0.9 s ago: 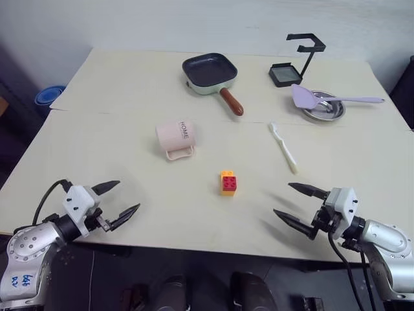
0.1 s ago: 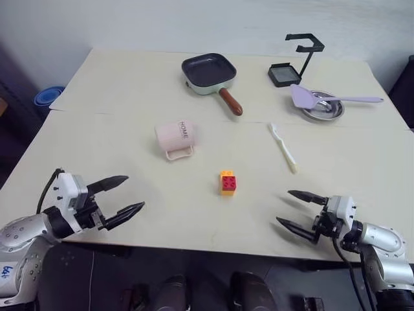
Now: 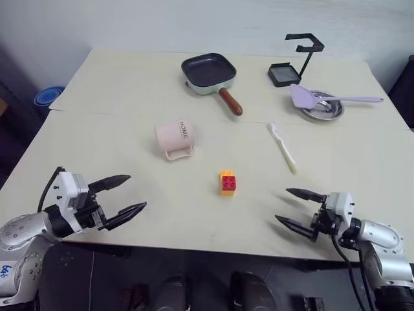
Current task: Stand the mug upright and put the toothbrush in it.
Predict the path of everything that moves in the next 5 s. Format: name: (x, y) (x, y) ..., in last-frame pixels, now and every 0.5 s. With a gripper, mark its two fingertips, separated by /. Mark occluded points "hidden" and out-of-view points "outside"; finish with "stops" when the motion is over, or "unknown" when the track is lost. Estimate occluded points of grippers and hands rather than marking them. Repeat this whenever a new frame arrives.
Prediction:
red and yellow toy brick: (228, 183) (259, 174) (291, 165) (339, 162) (345, 178) stops
pink mug: (176, 139) (178, 138) (180, 138) (178, 139) (176, 139) (176, 139) (177, 138) (180, 135) (200, 148) (219, 160) (219, 164)
left gripper: (131, 176)/(148, 202) (149, 179)/(161, 209) (166, 181)/(174, 215) (181, 178)/(187, 215) (166, 181)/(175, 212) (122, 182)/(140, 203) (167, 156)/(180, 172) (193, 146)/(199, 158) (207, 160)/(215, 172) (222, 173)/(230, 185) (211, 172)/(217, 190)
right gripper: (285, 189)/(274, 215) (293, 173)/(283, 194) (301, 158)/(292, 173) (335, 148)/(323, 159) (329, 163)/(309, 179) (284, 184)/(271, 211) (289, 186)/(272, 211) (289, 192)/(270, 216) (302, 189)/(281, 213) (315, 185)/(291, 209) (316, 174)/(293, 195)

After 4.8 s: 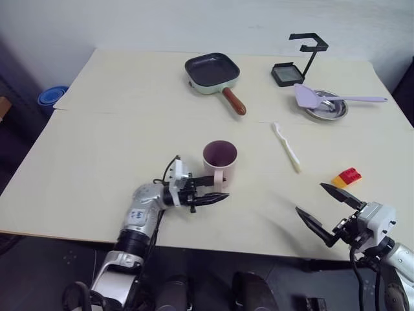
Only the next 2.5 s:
white toothbrush: (286, 148) (285, 146) (284, 145) (262, 131) (234, 113) (213, 101)
left gripper: (226, 179)/(230, 194) (190, 162)/(199, 184) (154, 144)/(168, 174) (157, 148)/(170, 178) (160, 152)/(173, 181) (162, 155)/(175, 185)
right gripper: (320, 183)/(296, 207) (311, 159)/(288, 178) (301, 135)/(280, 150) (271, 125)/(256, 138) (240, 117)/(230, 125) (215, 112)/(208, 119)

